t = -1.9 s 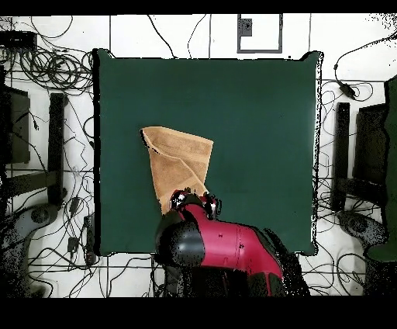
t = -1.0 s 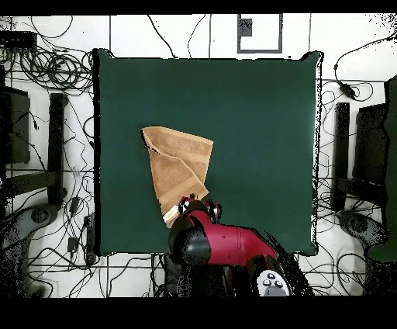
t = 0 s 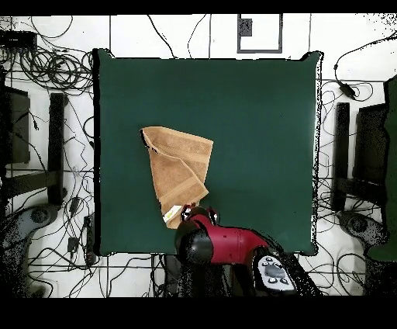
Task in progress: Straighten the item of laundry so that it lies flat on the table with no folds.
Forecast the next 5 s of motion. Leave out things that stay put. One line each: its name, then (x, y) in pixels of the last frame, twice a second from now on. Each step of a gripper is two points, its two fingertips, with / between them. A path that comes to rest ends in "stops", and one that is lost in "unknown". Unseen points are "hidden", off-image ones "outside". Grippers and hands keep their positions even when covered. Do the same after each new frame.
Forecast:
gripper: (195, 204)/(206, 207) (193, 206)/(204, 209) (194, 204)/(205, 206) (194, 198)/(206, 200) (196, 190)/(207, 192) (197, 187)/(209, 190) (198, 187)/(209, 190) (200, 185)/(211, 187) (206, 183)/(217, 186) (204, 184)/(215, 187) (197, 181)/(209, 184)

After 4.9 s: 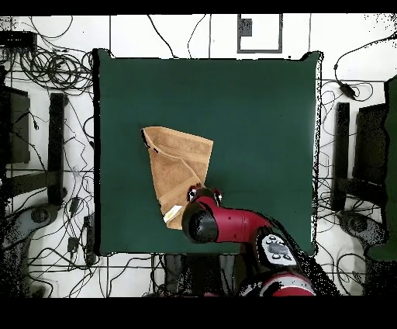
gripper: (201, 183)/(213, 186) (197, 181)/(208, 183) (196, 179)/(207, 181) (195, 182)/(206, 184) (195, 191)/(206, 194) (196, 201)/(200, 202) (197, 202)/(197, 202) (197, 202)/(197, 202) (191, 201)/(202, 202) stops

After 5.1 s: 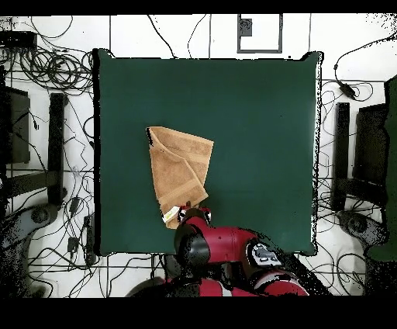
tan towel: (180, 174) (181, 174) (181, 174) (181, 174) (181, 174) (182, 174) (184, 173) (184, 173) (185, 173) (188, 174) (195, 175)
gripper: (191, 202)/(202, 203) (190, 204)/(201, 205) (190, 203)/(195, 204) (192, 204)/(192, 204) (192, 204)/(192, 204) (195, 203)/(196, 203) (200, 201)/(200, 201) (201, 201)/(201, 201) (202, 201)/(202, 201) (203, 201)/(203, 201) (215, 200)/(216, 200)

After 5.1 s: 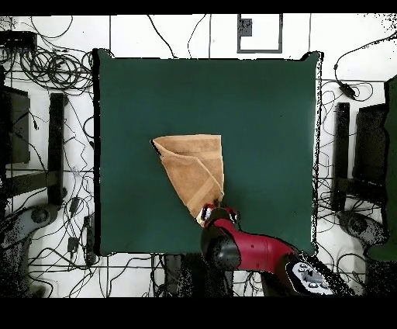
tan towel: (197, 176) (200, 178) (202, 179) (204, 179) stops
gripper: (218, 200)/(218, 201) (221, 203)/(221, 204) (222, 204)/(222, 204) (227, 203)/(228, 203) (230, 201)/(230, 201) (230, 201)/(230, 201) (230, 201)/(230, 201) (229, 199)/(234, 200) (226, 199)/(237, 200) (227, 199)/(238, 201) (230, 200)/(241, 202)

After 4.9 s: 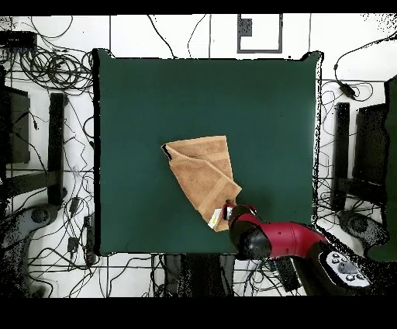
gripper: (229, 200)/(240, 201) (235, 199)/(246, 200) (237, 193)/(248, 195) (236, 187)/(248, 188) (236, 183)/(248, 184) (233, 187)/(244, 188) (234, 186)/(245, 187) (240, 187)/(240, 187) (242, 188)/(242, 188) (243, 187)/(243, 187) (246, 185)/(247, 185)

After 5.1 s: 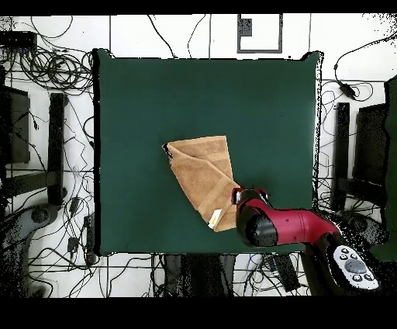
gripper: (246, 185)/(247, 185) (241, 182)/(253, 183) (238, 181)/(250, 182) (233, 178)/(245, 179) (228, 179)/(239, 179) (223, 180)/(234, 180) (220, 183)/(231, 183) (218, 184)/(230, 184) (219, 184)/(230, 184) (226, 183)/(226, 183) (226, 183)/(226, 183)

